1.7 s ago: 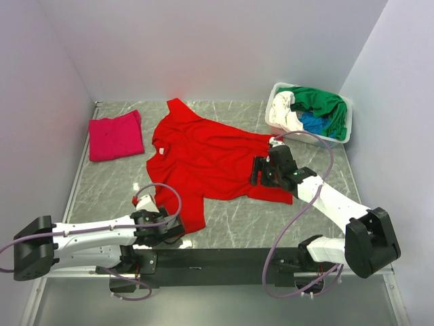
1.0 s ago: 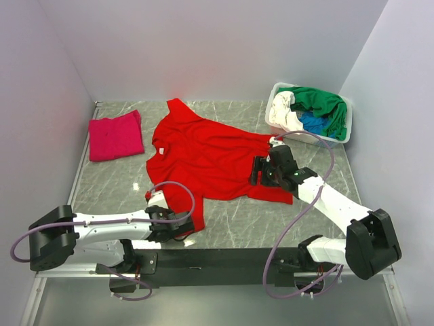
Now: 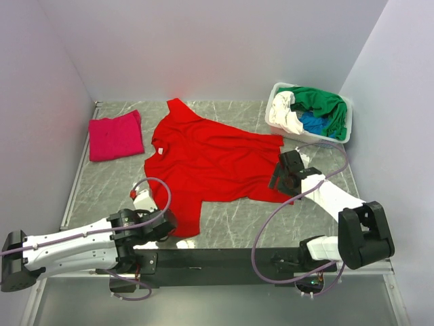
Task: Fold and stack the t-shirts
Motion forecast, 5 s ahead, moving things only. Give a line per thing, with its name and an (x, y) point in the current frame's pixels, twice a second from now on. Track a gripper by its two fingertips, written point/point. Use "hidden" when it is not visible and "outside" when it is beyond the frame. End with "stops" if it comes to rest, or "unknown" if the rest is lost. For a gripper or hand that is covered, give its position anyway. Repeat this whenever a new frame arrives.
red t-shirt: (204, 165) (204, 165) (205, 166) (205, 168) (205, 172) (205, 174) (213, 169) (212, 164) (213, 161) (212, 159) (211, 157)
robot's left gripper: (167, 228)/(167, 228) (168, 224)/(168, 224) (169, 223)/(169, 223) (170, 222)/(170, 222) (168, 222)/(168, 222) (167, 221)/(167, 221) (175, 174)/(175, 174) (184, 151)/(184, 151) (183, 135)/(183, 135) (177, 134)/(177, 134) (174, 127)/(174, 127)
robot's right gripper: (274, 188)/(290, 194) (280, 198)/(296, 207) (286, 200)/(294, 204) (284, 206)/(284, 206) (284, 218)/(284, 218) (282, 224)/(282, 224) (280, 199)/(280, 199) (278, 188)/(278, 188) (278, 176)/(278, 176) (278, 173)/(278, 173) (280, 171)/(280, 171)

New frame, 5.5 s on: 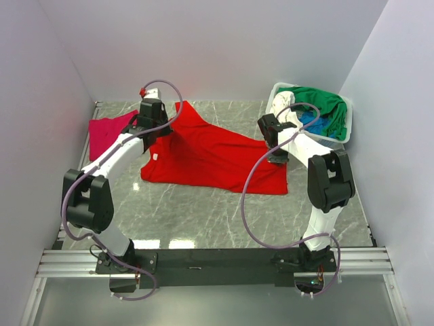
robot's left gripper: (168, 128)/(168, 128) (155, 130)/(176, 124) (142, 166)/(159, 159) (134, 175)/(147, 169) (138, 174)/(149, 168) (143, 178)/(150, 174) (146, 176)/(146, 176) (142, 176)/(142, 176) (138, 174)/(141, 172) (141, 165)/(158, 157) (165, 166)/(179, 161)
robot's right gripper: (281, 165)/(281, 165) (277, 165)/(286, 166) (279, 188)/(290, 190) (278, 192)/(288, 194) (281, 189)/(291, 192) (282, 187)/(292, 190) (285, 189)/(286, 189) (292, 187)/(292, 187) (295, 187)/(295, 187) (295, 182)/(303, 184) (284, 176)/(293, 178)

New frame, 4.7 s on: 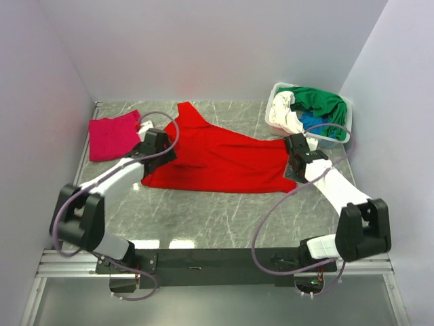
robot's left gripper: (156, 161)/(171, 154) (168, 162)/(180, 158) (172, 161)/(179, 159) (171, 161)/(179, 158) (171, 162)/(177, 160) (178, 160)/(178, 160) (199, 140)/(199, 140) (207, 138)/(207, 138) (201, 136)/(218, 132) (183, 156)/(202, 151) (174, 157)/(192, 150)
robot's right gripper: (292, 178)/(300, 180) (283, 176)/(291, 178) (281, 177)/(289, 179) (278, 179)/(286, 181) (275, 181)/(284, 182) (276, 181)/(284, 183) (274, 183)/(282, 185) (274, 185)/(282, 186) (273, 174)/(282, 176) (285, 172)/(293, 174) (288, 165)/(294, 168)

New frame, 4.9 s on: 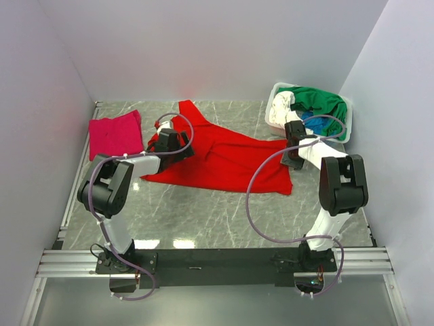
robot's left gripper: (174, 157)/(192, 151) (174, 157)/(192, 150) (174, 157)/(192, 150) (173, 157)/(191, 150) (174, 156)/(191, 149) (175, 156)/(192, 150) (175, 157)/(192, 150) (174, 158)/(192, 151) (174, 158)/(192, 151) (170, 155)/(188, 148) (166, 169)/(183, 161)
robot's right gripper: (288, 166)/(294, 168) (283, 164)/(289, 166) (284, 164)/(288, 166) (290, 168)/(290, 168) (293, 171)/(293, 171) (297, 177)/(298, 177) (296, 184)/(299, 185) (283, 197)/(290, 199) (282, 200)/(291, 203) (282, 202)/(290, 205) (286, 203)/(286, 203)

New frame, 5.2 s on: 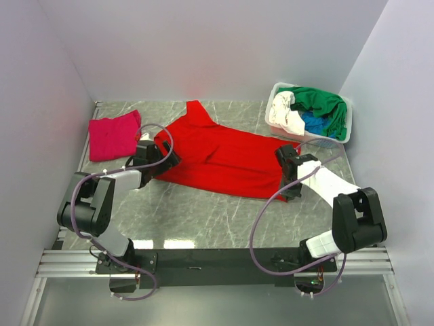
red t-shirt: (219, 158) (217, 159) (216, 164) (215, 167) stops
robot's left gripper: (163, 169)/(180, 159) (157, 169)/(173, 159) (155, 170)/(171, 160) (154, 169)/(170, 158) (157, 165)/(175, 156) (177, 166)/(195, 160) (178, 168)/(197, 163) (175, 123)/(192, 115) (189, 118)/(203, 112) (190, 115)/(203, 109) (185, 115)/(198, 109)
robot's right gripper: (288, 199)/(288, 199) (284, 205)/(284, 205) (276, 221)/(276, 221) (274, 226)/(277, 225) (262, 212)/(272, 210) (264, 186)/(274, 187) (257, 185)/(266, 185) (254, 174)/(263, 175) (251, 171)/(260, 172) (249, 175)/(258, 176) (249, 175)/(258, 176)

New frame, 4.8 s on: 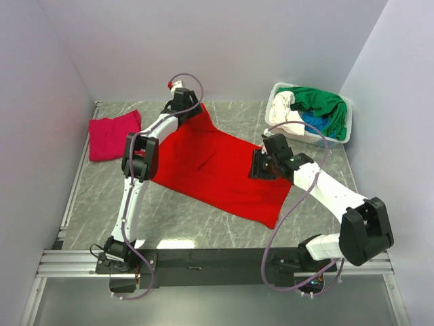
robot's left gripper: (188, 115)/(200, 109) (186, 116)/(198, 109) (188, 117)/(197, 112) (191, 117)/(194, 115) (193, 116)/(193, 116) (192, 118)/(192, 118) (190, 112)/(190, 112) (190, 113)/(190, 113) (185, 117)/(194, 112) (183, 125)/(193, 120) (188, 126)/(196, 122)
robot's right gripper: (249, 176)/(258, 176) (249, 176)/(257, 176) (247, 174)/(255, 174) (246, 174)/(254, 175) (246, 175)/(254, 175) (260, 171)/(269, 172) (276, 168)/(285, 171) (290, 168)/(299, 172) (297, 162)/(304, 165) (300, 162)/(300, 162) (300, 162)/(300, 162)

